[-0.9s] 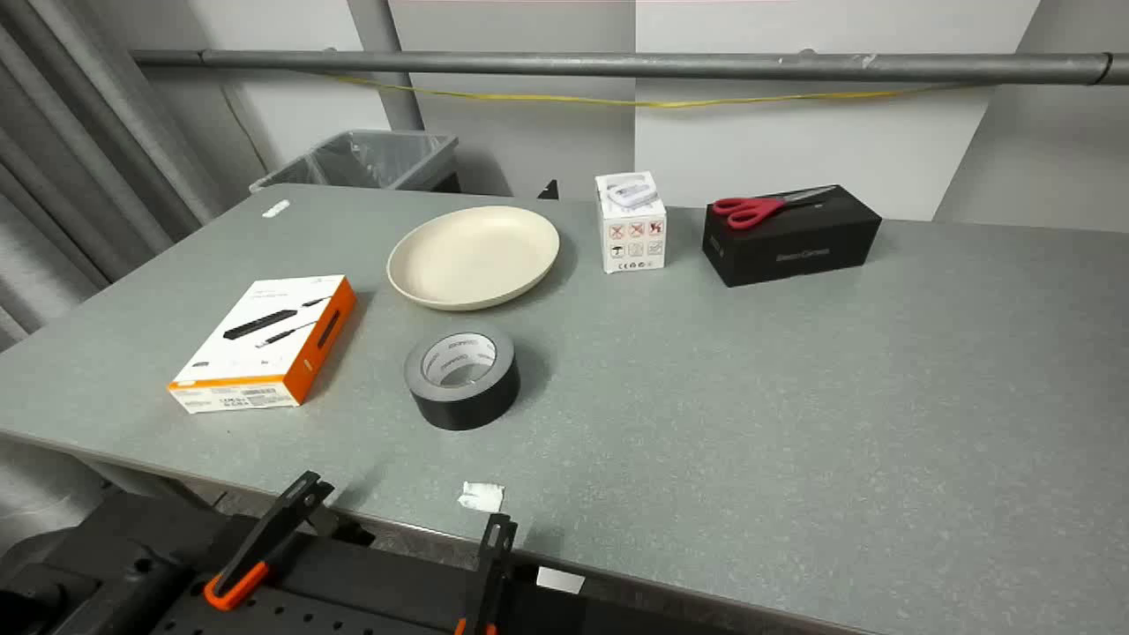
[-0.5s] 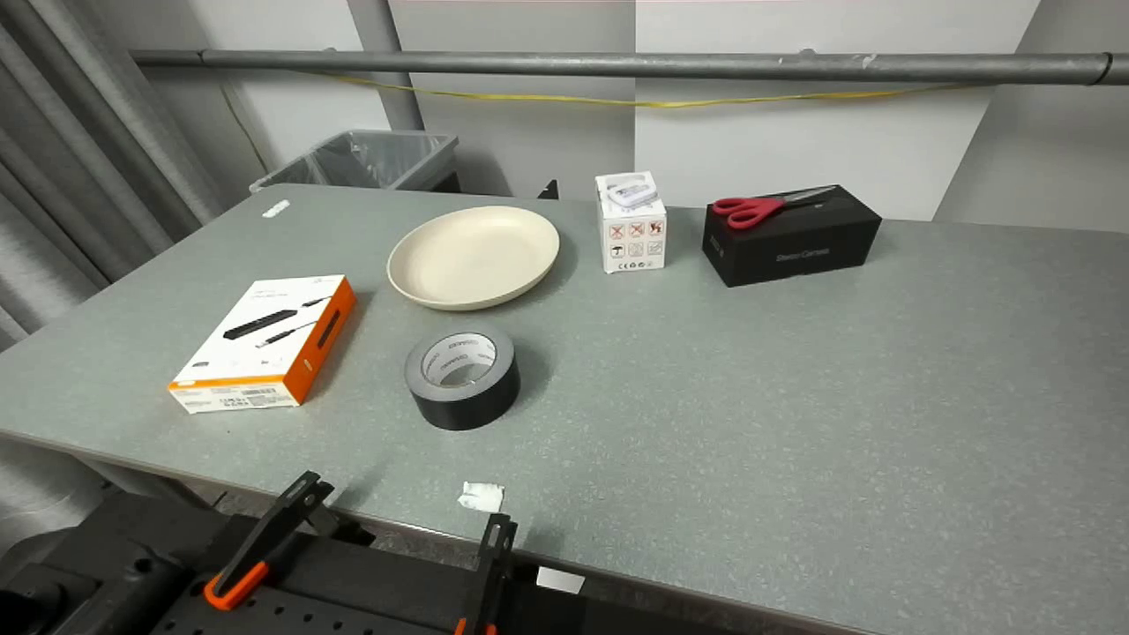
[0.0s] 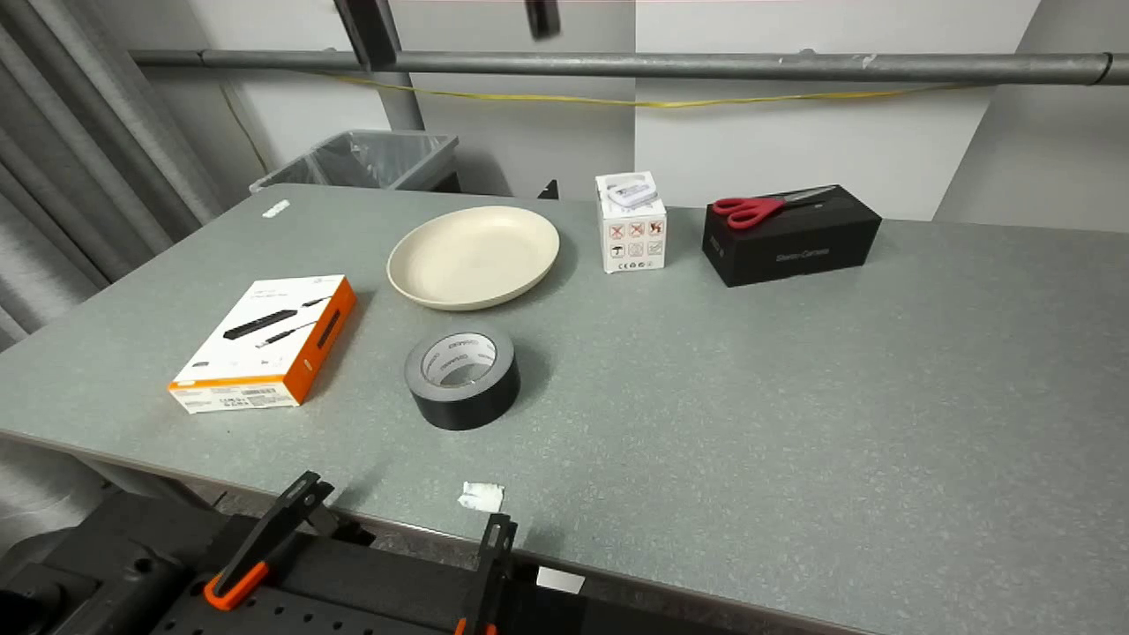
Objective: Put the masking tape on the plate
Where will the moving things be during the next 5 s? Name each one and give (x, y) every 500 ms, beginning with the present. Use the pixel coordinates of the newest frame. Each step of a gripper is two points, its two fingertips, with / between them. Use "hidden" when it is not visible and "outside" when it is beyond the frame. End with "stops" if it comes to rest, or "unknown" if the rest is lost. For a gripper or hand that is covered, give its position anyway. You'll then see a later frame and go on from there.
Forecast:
roll of black tape: (462, 377) (462, 377) (462, 377) (462, 377) (462, 377) (462, 377) (462, 377) (470, 349) (468, 309) (465, 265) (464, 222)
black two-finger gripper: (379, 69)/(547, 37) (399, 161)/(539, 143) (419, 254)/(530, 249) (443, 340)/(528, 341) (452, 352)/(534, 354) (463, 359)/(539, 366) (483, 376)/(522, 388) (497, 346)/(520, 360) (494, 308)/(517, 322) (490, 267)/(511, 282) (484, 229)/(502, 244)

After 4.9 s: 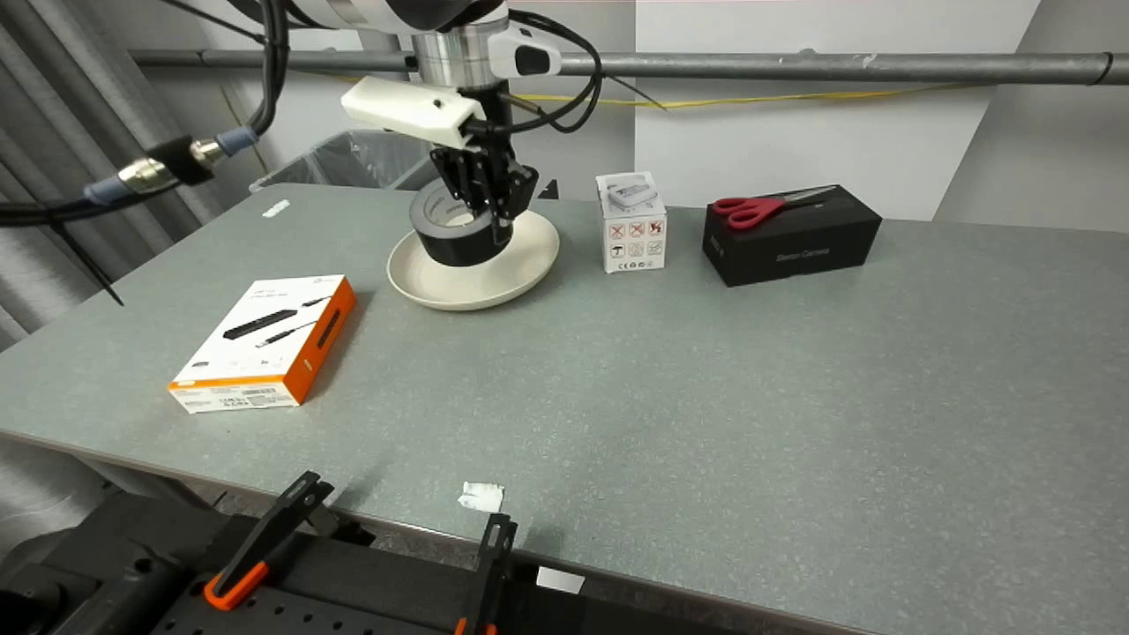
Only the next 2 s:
roll of black tape: (462, 220) (473, 232) (483, 243) stops
black two-finger gripper: (483, 228)/(501, 243) (492, 236)/(509, 251) (501, 245)/(517, 259) (490, 234)/(526, 250) (483, 228)/(531, 245)

